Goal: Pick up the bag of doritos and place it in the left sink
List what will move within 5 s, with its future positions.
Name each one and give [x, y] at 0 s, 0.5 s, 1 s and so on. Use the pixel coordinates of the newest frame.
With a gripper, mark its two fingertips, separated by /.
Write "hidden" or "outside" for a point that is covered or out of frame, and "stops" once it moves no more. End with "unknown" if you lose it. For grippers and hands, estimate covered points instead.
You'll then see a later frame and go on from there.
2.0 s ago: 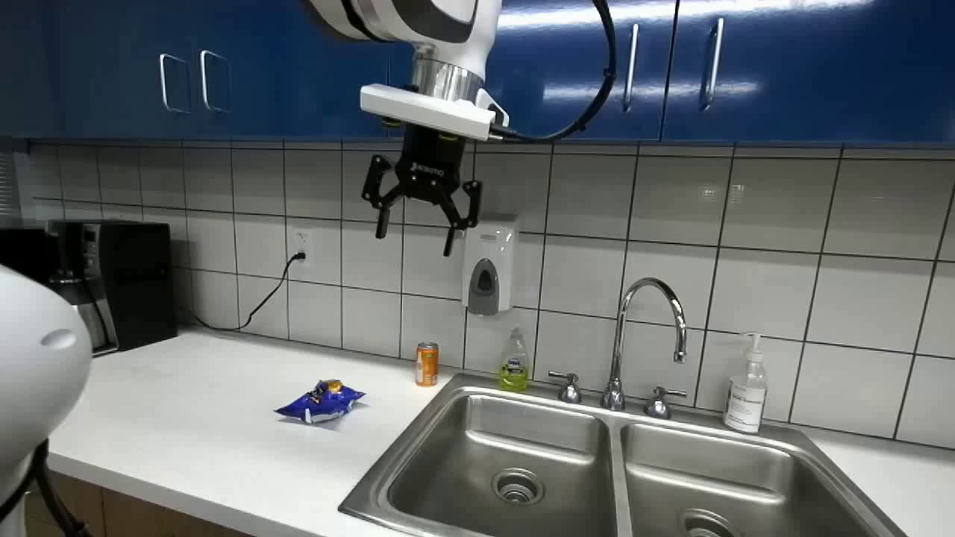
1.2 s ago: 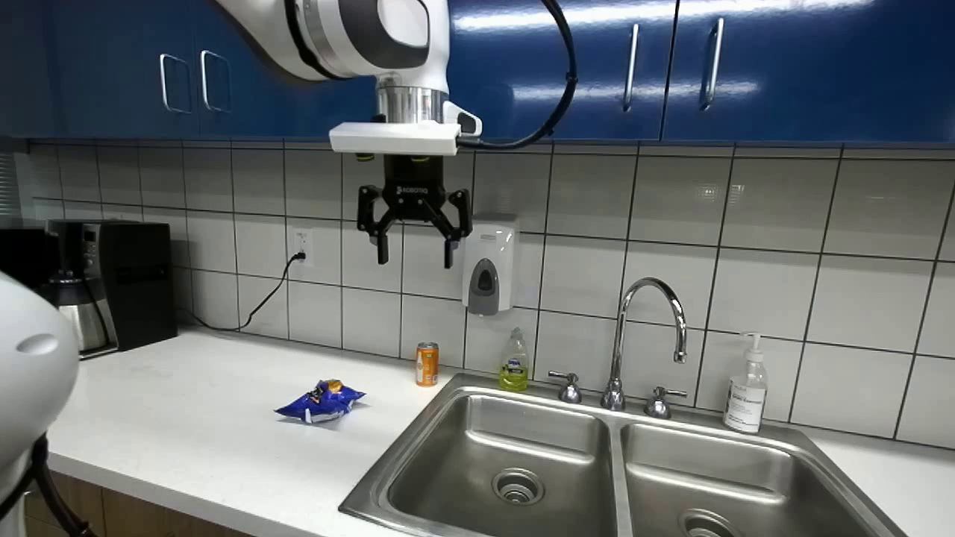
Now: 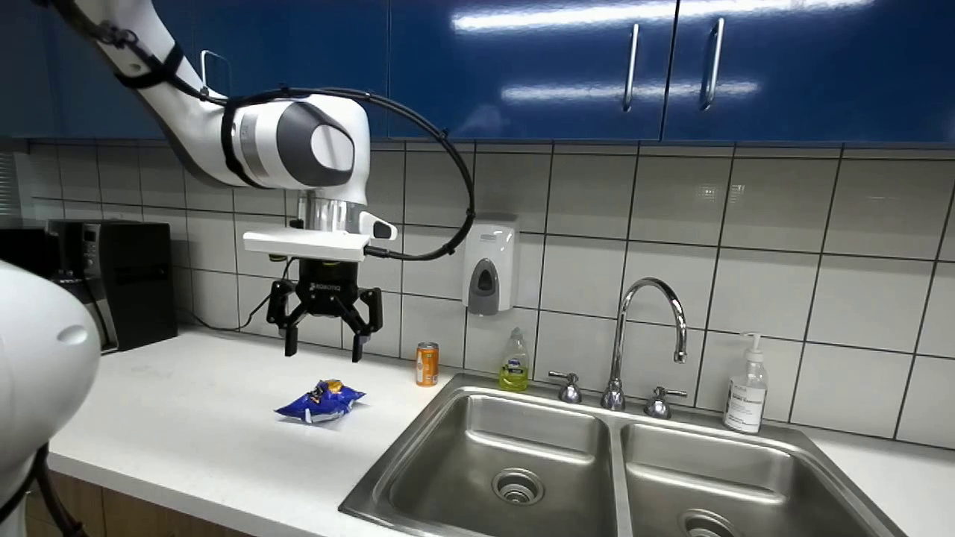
gripper: [356, 360]/[294, 356] [340, 384]/[281, 382] [330, 389]/[277, 387] [319, 392]/[270, 389] [310, 393]/[264, 390] [315, 388]/[273, 386] [336, 384]/[297, 381] [350, 392]/[312, 389] [354, 394]/[317, 392] [351, 399]/[313, 397] [348, 399]/[310, 398]

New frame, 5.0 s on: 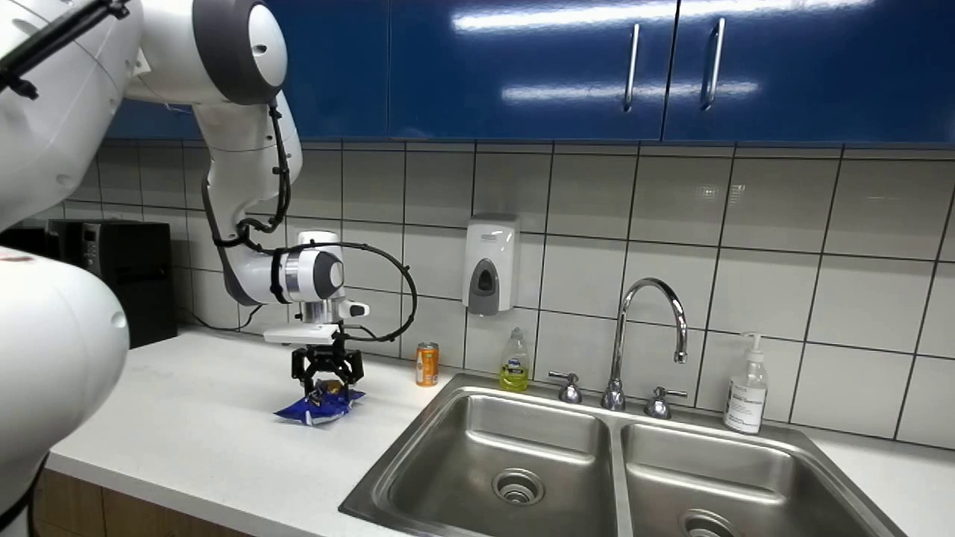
blue Doritos bag: [319, 404] [329, 407] [331, 407] [333, 402] [339, 387] [357, 373] [394, 379] [451, 390] [495, 415] [515, 450] [519, 480]
gripper: [348, 399]/[310, 398] [337, 404]/[321, 403] [330, 402]/[330, 402] [331, 401]/[331, 401] [336, 381]/[336, 381] [353, 367]/[352, 367] [393, 374]/[392, 374] [448, 385]/[448, 385] [497, 408]/[496, 408] [514, 448]/[513, 448] [517, 479]/[517, 479]

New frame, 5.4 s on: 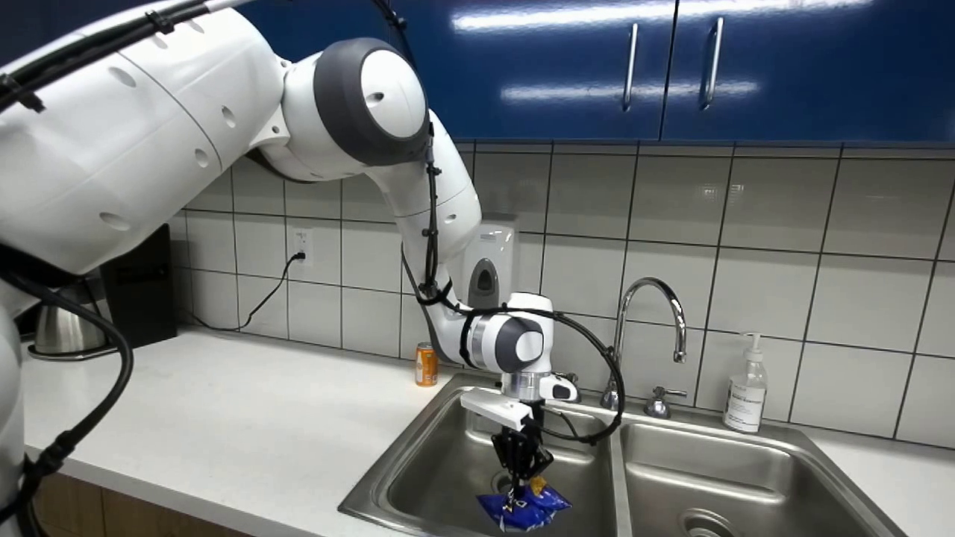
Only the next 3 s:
gripper: [518, 499]/[518, 499] [518, 513]/[517, 512] [531, 514]/[509, 503] [547, 481]/[507, 465] [540, 454]/[496, 439] [511, 465]/[460, 447] [474, 456]/[414, 443]

